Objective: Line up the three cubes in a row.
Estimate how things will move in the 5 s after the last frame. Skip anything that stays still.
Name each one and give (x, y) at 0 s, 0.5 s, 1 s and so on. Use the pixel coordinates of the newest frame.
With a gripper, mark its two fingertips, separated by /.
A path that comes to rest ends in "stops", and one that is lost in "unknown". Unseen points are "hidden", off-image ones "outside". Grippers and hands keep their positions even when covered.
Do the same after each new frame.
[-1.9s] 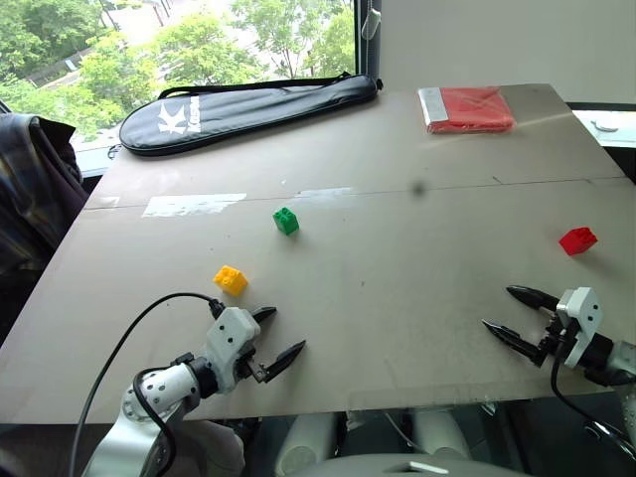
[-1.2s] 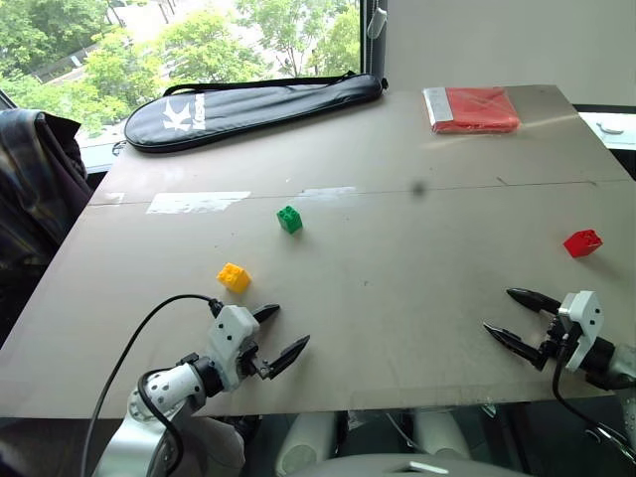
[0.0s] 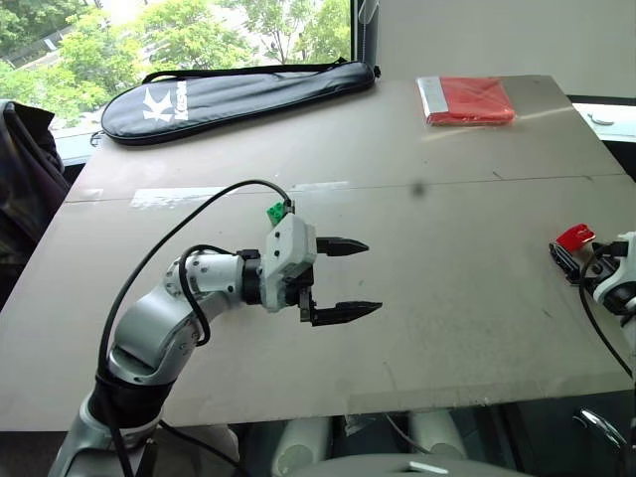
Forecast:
red cube: (575, 237) (574, 236) (561, 241) (470, 269) (442, 280) (439, 272) (443, 272) stops
yellow cube: hidden hidden hidden (222, 278) (222, 278) (222, 278) hidden (229, 274) (230, 274) (233, 272) (238, 270)
left gripper: (370, 247)/(383, 304) (375, 245)/(389, 302) (373, 246)/(388, 303) (351, 276)/(362, 332) (338, 275)/(350, 330) (323, 271)/(340, 321) (273, 246)/(310, 274) (262, 221)/(306, 231) (271, 209)/(313, 212) (284, 208)/(322, 212) (311, 210)/(338, 217)
right gripper: (592, 242)/(550, 243) (582, 236)/(544, 235) (563, 231)/(548, 236) (466, 254)/(458, 274) (430, 267)/(435, 294) (432, 254)/(438, 289) (459, 227)/(459, 269) (478, 210)/(466, 254) (486, 208)/(468, 248) (488, 212)/(468, 252) (487, 217)/(468, 257)

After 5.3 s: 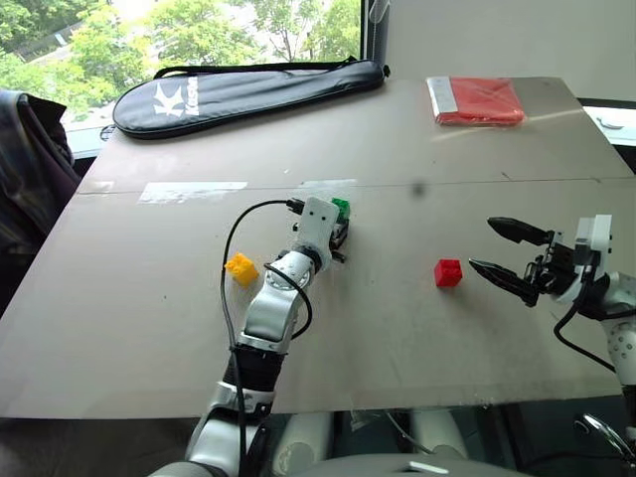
green cube: (339, 210) (380, 259) (393, 278) (395, 277) (396, 276) stops
yellow cube: (241, 268) (243, 267) (242, 266) (242, 266) (242, 266) hidden hidden (239, 270) (241, 269) (243, 267) (255, 267)
left gripper: (327, 212)/(348, 220) (375, 255)/(383, 272) (390, 268)/(394, 294) (392, 261)/(396, 294) (394, 253)/(399, 295) (386, 242)/(392, 285) (377, 233)/(382, 278) (325, 234)/(344, 271) (276, 245)/(306, 270) (227, 256)/(268, 268) (249, 256)/(279, 271)
right gripper: (487, 221)/(468, 260) (503, 241)/(484, 281) (510, 251)/(490, 290) (511, 254)/(491, 292) (513, 256)/(492, 295) (511, 252)/(490, 292) (509, 247)/(488, 287) (498, 243)/(483, 286) (489, 244)/(478, 291) (479, 244)/(474, 296) (481, 244)/(472, 294)

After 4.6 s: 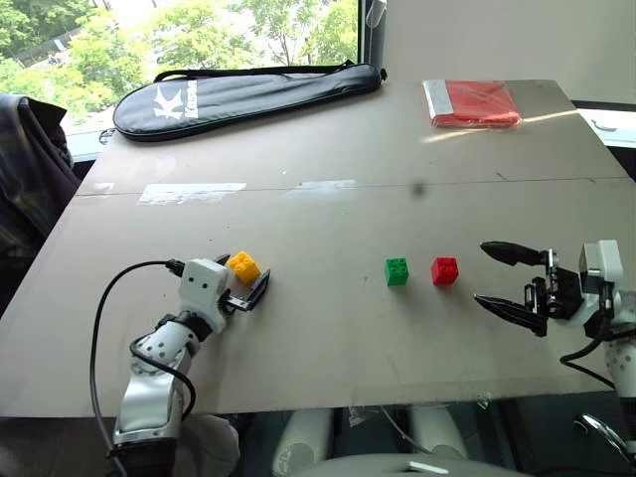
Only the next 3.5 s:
yellow cube: (243, 267) (258, 267) (272, 267) (307, 267) (347, 271) (355, 273) stops
left gripper: (231, 254)/(270, 269) (253, 256)/(282, 271) (276, 258)/(293, 273) (317, 260)/(325, 279) (357, 263)/(361, 285) (367, 263)/(368, 297) (338, 269)/(343, 309) (289, 280)/(304, 317)
right gripper: (480, 244)/(473, 295) (481, 243)/(472, 294) (482, 242)/(471, 292) (484, 244)/(473, 293) (490, 252)/(475, 300) (491, 251)/(476, 299) (496, 255)/(482, 302) (504, 263)/(491, 307)

